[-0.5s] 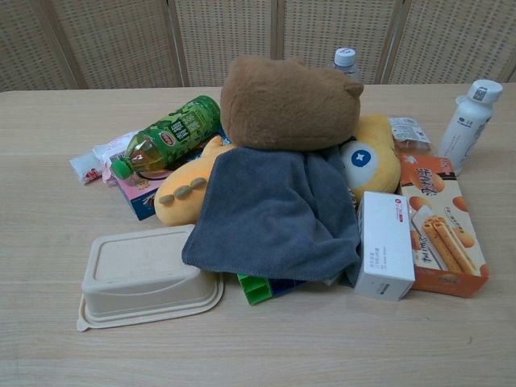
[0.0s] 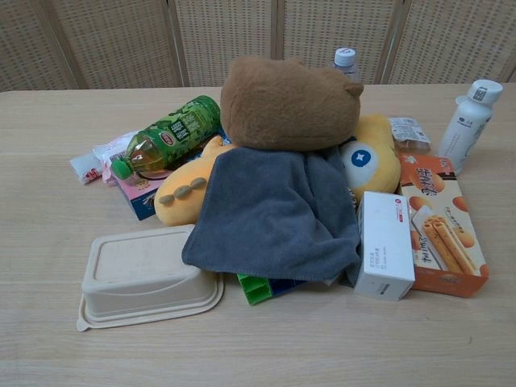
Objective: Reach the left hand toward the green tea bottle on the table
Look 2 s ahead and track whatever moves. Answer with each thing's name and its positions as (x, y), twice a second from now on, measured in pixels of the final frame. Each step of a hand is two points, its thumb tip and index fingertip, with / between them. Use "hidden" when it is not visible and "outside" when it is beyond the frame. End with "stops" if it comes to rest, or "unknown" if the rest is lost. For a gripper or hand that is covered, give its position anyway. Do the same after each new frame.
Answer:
left robot hand: outside (28, 129)/(61, 48) (123, 147)/(147, 73) (169, 160)/(182, 93) (193, 151)/(190, 103)

